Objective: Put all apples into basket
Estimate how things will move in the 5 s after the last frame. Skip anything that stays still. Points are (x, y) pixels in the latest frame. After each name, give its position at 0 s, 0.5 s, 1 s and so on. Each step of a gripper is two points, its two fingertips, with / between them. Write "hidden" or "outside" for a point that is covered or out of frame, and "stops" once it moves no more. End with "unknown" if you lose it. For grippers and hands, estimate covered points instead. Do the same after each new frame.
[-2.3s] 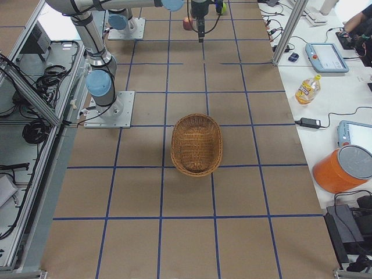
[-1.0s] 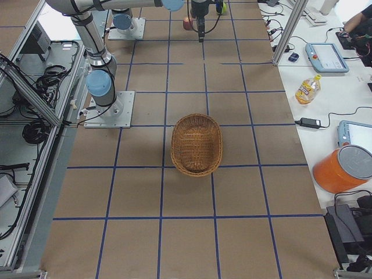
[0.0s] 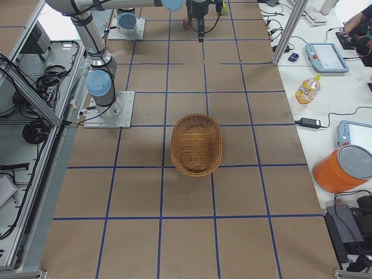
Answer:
red-yellow apple: (188, 24) (191, 24) (196, 29) (200, 47) (203, 56) (204, 61) (204, 61) (204, 61) (204, 61) (205, 61) (209, 59)
robot's left gripper: (189, 18)/(189, 25) (190, 20)/(190, 25) (198, 26)/(199, 31) (202, 46)/(204, 50) (205, 52)/(206, 57) (213, 32)/(213, 37) (206, 2)/(205, 8) outside/(199, 5) (199, 6)/(197, 11) (197, 9)/(195, 14) (202, 5)/(201, 9)
robot's right gripper: (200, 30)/(201, 42) (200, 30)/(201, 42) (200, 30)/(201, 42) (200, 30)/(201, 42) (200, 30)/(201, 42) (200, 30)/(201, 42) (208, 35)/(208, 46) (213, 40)/(211, 51) (208, 51)/(207, 60) (207, 57)/(206, 66) (209, 55)/(208, 63)

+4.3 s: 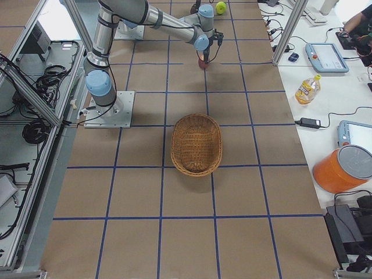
red-yellow apple: (204, 61) (207, 60) (210, 59) (206, 89) (202, 119) (198, 145) (197, 150) stops
dark red apple: (195, 10) hidden hidden hidden hidden (208, 59) stops
robot's left gripper: (198, 9)/(196, 14) (198, 6)/(196, 11) (208, 13)/(207, 18) (208, 38)/(209, 43) (208, 55)/(210, 60) (212, 44)/(215, 50) (216, 1)/(217, 7) outside/(219, 3) (221, 2)/(220, 7) (221, 5)/(220, 9) (221, 2)/(219, 6)
robot's right gripper: (208, 55)/(206, 64) (207, 57)/(206, 66) (214, 55)/(213, 63) (214, 76)/(215, 86) (206, 115)/(207, 127) (202, 138)/(205, 153) (200, 136)/(204, 151) (208, 95)/(209, 109) (215, 56)/(213, 68) (214, 46)/(211, 56) (212, 51)/(209, 61)

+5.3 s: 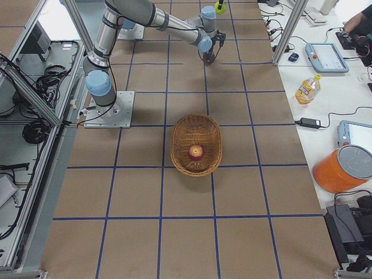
red-yellow apple: (196, 152) (196, 152) (196, 152) (196, 152) (196, 153) (196, 156) (195, 159) stops
dark red apple: (208, 59) (213, 64) (213, 77) (204, 107) (197, 130) (199, 133) (200, 136) (201, 134) (201, 128) stops
green apple: (220, 8) hidden hidden hidden (211, 59) stops
robot's left gripper: (220, 7)/(219, 10) (214, 15)/(213, 17) (212, 34)/(214, 38) (210, 54)/(212, 59) (210, 49)/(212, 57) (213, 34)/(216, 42) outside/(208, 7) outside outside stops
robot's right gripper: (212, 53)/(209, 62) (215, 52)/(213, 60) (217, 74)/(217, 83) (203, 111)/(205, 121) (198, 129)/(201, 141) (201, 140)/(204, 152) (200, 132)/(204, 147) (210, 96)/(213, 110) (222, 61)/(221, 73) (225, 51)/(224, 61) (219, 52)/(220, 61)

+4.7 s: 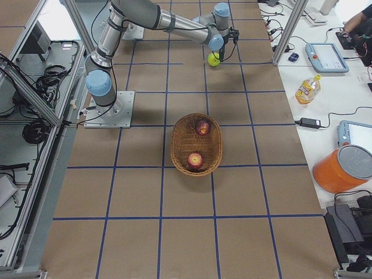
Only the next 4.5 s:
green apple: (214, 60) (214, 60) (215, 60) (218, 71) (221, 87) (213, 107) (204, 127) (197, 144) stops
robot's right gripper: (223, 51)/(222, 61) (217, 53)/(218, 62) (213, 59)/(216, 66) (221, 59)/(223, 67) (221, 87)/(222, 97) (205, 125)/(206, 137) (200, 131)/(202, 147) (201, 105)/(204, 121) (198, 74)/(197, 90) (202, 40)/(200, 53)

